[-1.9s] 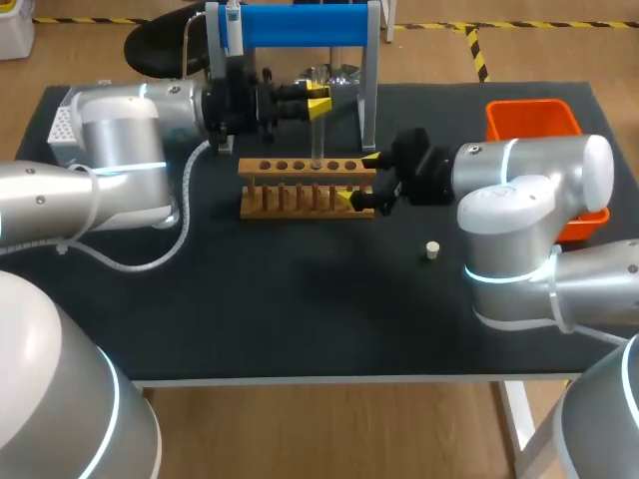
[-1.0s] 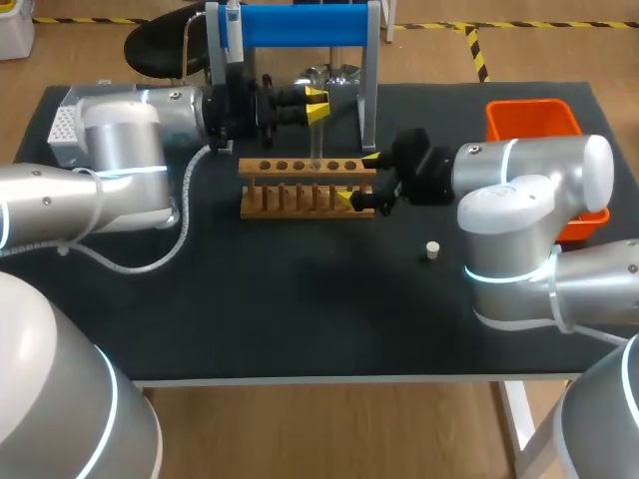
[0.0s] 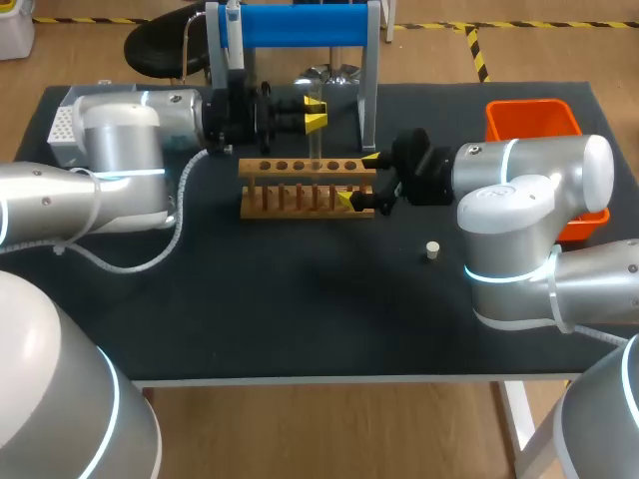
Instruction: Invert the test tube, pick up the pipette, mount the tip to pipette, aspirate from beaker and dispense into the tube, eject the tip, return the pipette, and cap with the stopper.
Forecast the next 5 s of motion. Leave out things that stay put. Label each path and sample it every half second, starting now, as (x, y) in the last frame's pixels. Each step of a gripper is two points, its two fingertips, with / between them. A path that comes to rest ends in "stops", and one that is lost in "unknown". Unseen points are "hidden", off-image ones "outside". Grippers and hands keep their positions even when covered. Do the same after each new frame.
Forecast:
clear glass test tube: (315, 133) (315, 135) (313, 140) (313, 144) (313, 147) (315, 152) stops
robot's left gripper: (327, 107)/(327, 115) (326, 110)/(327, 118) (325, 115)/(326, 123) (324, 121)/(325, 128) (324, 126)/(325, 133) (324, 127)/(325, 134) (317, 106)/(320, 136) (251, 97)/(260, 126) (240, 100)/(253, 130) (115, 94)/(144, 115) (64, 93)/(104, 105)

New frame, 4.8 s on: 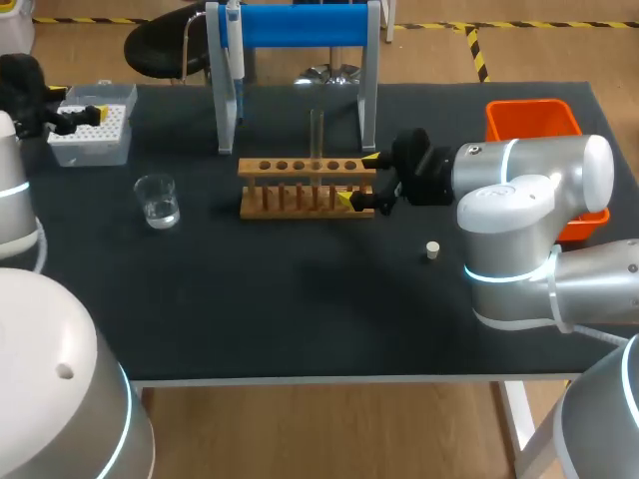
robot's left gripper: (69, 92)/(106, 108) (69, 96)/(112, 103) (69, 109)/(115, 112) (77, 112)/(121, 116) (85, 111)/(121, 115) (95, 110)/(116, 112) (95, 113)/(114, 115) (94, 112)/(112, 113) (93, 112)/(110, 114) (95, 113)/(111, 114) (98, 113)/(108, 114)

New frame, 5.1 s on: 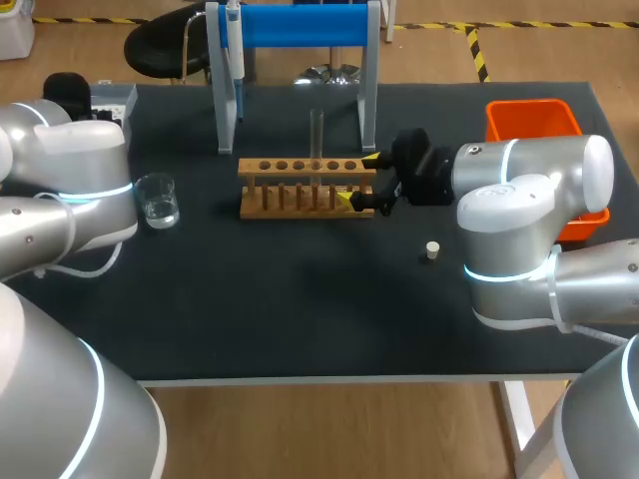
translucent blue pipette tip: hidden hidden hidden hidden hidden hidden hidden hidden (191, 105) (215, 121) (243, 141)
robot's left gripper: (98, 113)/(108, 114) (100, 114)/(108, 115) (103, 111)/(105, 111) (99, 98)/(102, 98) (95, 79)/(98, 79) (118, 64)/(121, 65) (110, 64)/(113, 65) (141, 68)/(143, 70) (210, 97)/(212, 98) (207, 94)/(209, 96) (232, 109)/(233, 112)

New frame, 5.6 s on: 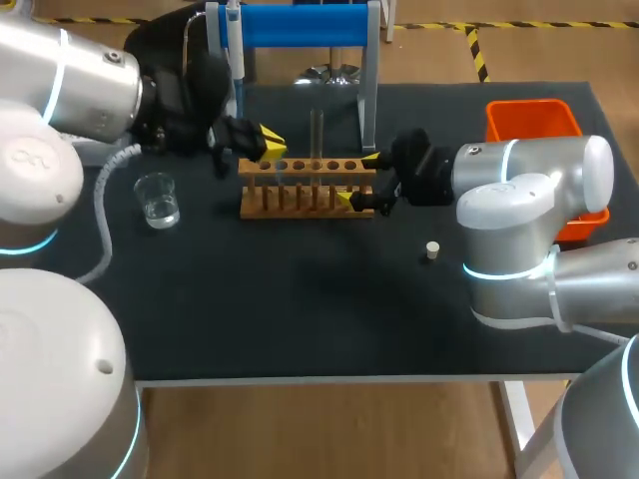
robot's right gripper: (338, 196)/(358, 166) (337, 196)/(358, 165) (346, 206)/(361, 167) (355, 205)/(358, 162) (342, 201)/(336, 158) (315, 191)/(309, 160) (300, 186)/(295, 159) (287, 185)/(283, 161) (277, 182)/(274, 160) (269, 180)/(267, 160) (266, 171)/(266, 168)

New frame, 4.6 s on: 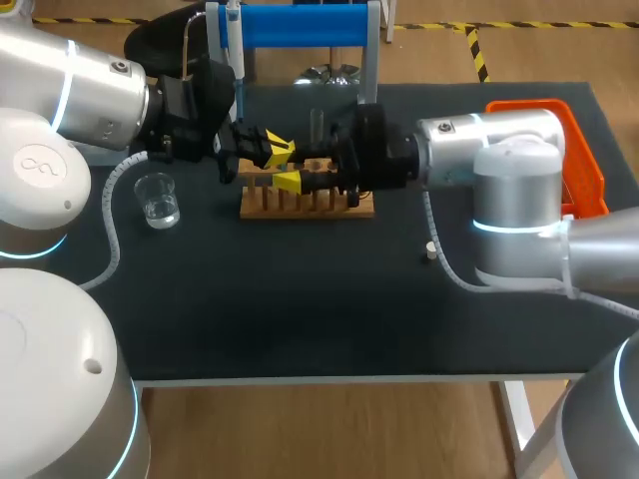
translucent blue pipette tip: (284, 168) (284, 168) (301, 173) (379, 189) (443, 201) (468, 205) stops
robot's left gripper: (289, 150)/(290, 153) (288, 150)/(289, 153) (285, 139)/(294, 165) (283, 131)/(296, 173) (283, 131)/(296, 173) (283, 131)/(296, 173) (271, 116)/(288, 157) (229, 90)/(258, 124) (205, 57)/(244, 79) (207, 48)/(250, 64) (208, 39)/(255, 50)
robot's right gripper: (268, 179)/(266, 160) (266, 171)/(266, 168) (282, 178)/(282, 175) (361, 196)/(360, 193) (431, 207)/(431, 204) (451, 211)/(451, 208) stops

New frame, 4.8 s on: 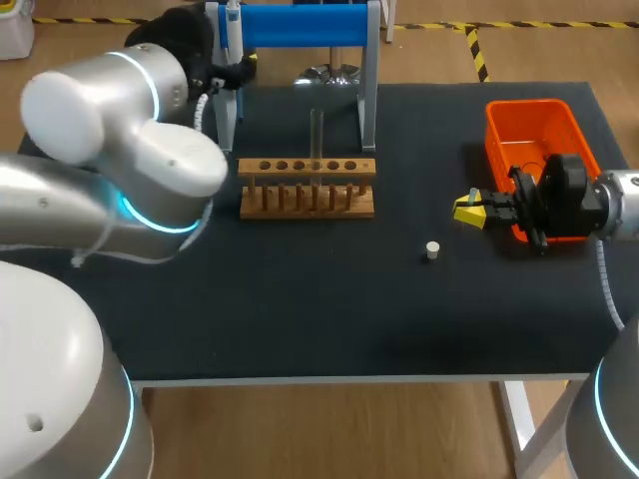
white and blue pipette: (236, 55) (236, 55) (236, 55) (236, 55) (236, 55) (236, 55) (236, 55) (236, 55) hidden hidden (251, 39)
robot's left gripper: (207, 44)/(252, 56) (210, 37)/(257, 45) (216, 36)/(259, 42) (220, 30)/(254, 35) (220, 26)/(250, 30) (221, 25)/(243, 27) (221, 23)/(243, 26) (222, 24)/(243, 26) (229, 25)/(242, 26) (227, 13)/(240, 15) (242, 8)/(255, 9)

